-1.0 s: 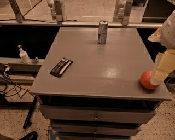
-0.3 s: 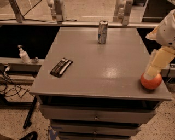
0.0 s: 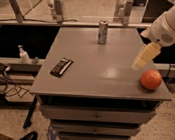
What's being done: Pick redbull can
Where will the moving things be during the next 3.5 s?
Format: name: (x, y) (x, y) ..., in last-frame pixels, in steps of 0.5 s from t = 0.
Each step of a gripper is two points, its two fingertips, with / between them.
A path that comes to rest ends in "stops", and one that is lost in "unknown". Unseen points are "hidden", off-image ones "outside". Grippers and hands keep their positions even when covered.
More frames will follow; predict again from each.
silver and blue Red Bull can: (103, 32) (103, 32) (103, 32) (103, 32) (103, 32) (103, 32) (105, 31) (109, 28)
robot gripper: (135, 68)/(133, 65) (122, 55)/(120, 52) (113, 46)/(109, 44) (103, 41)/(102, 39) (97, 38)/(95, 36) (93, 34)/(93, 32) (95, 31)/(96, 29) (100, 27)/(101, 25)

